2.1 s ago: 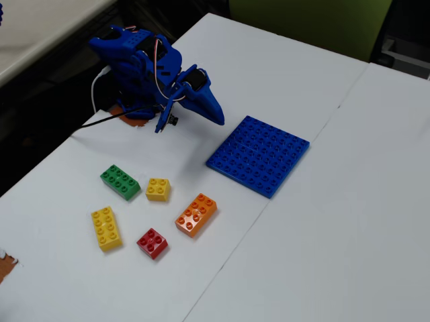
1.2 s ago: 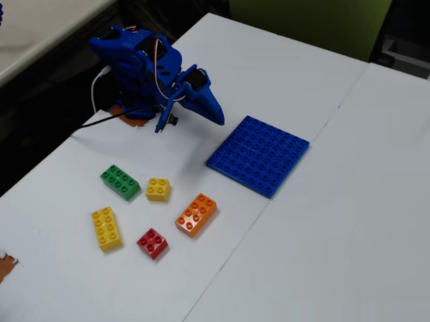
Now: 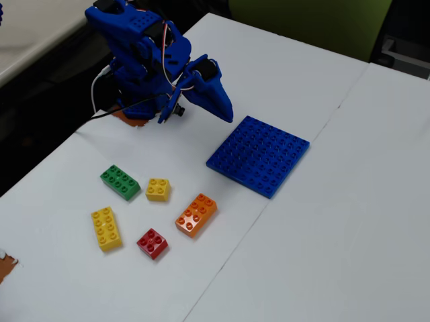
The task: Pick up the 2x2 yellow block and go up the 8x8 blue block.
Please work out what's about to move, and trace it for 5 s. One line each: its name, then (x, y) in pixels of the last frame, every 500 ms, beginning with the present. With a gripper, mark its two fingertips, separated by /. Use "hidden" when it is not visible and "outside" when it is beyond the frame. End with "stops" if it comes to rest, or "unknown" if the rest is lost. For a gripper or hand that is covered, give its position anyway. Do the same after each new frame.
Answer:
yellow 2x2 block: (158, 190) (158, 190) (158, 190) (158, 190) (158, 190) (158, 190) (158, 190) (160, 185) (162, 174) (172, 161) (206, 140)
blue gripper: (230, 122)/(232, 119) (210, 124)/(213, 121) (164, 137)/(168, 133) (151, 159)/(154, 152) (147, 184)/(151, 172) (147, 199)/(157, 177) (150, 204)/(160, 182) (154, 199)/(162, 179) (156, 186)/(164, 167) (164, 171)/(174, 153) (199, 149)/(210, 132)

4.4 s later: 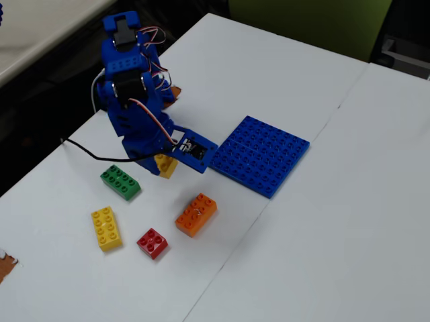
yellow 2x2 block: (165, 166) (199, 145) (234, 124) (248, 125) (253, 128) (255, 125) (254, 124) (253, 122) (252, 120) stops
blue gripper: (157, 175)/(167, 157) (192, 153)/(203, 136) (226, 131)/(239, 115) (240, 133)/(253, 117) (246, 136)/(259, 120) (248, 133)/(261, 117) (247, 131)/(260, 115) (246, 130)/(259, 114) (245, 128)/(258, 112) stops

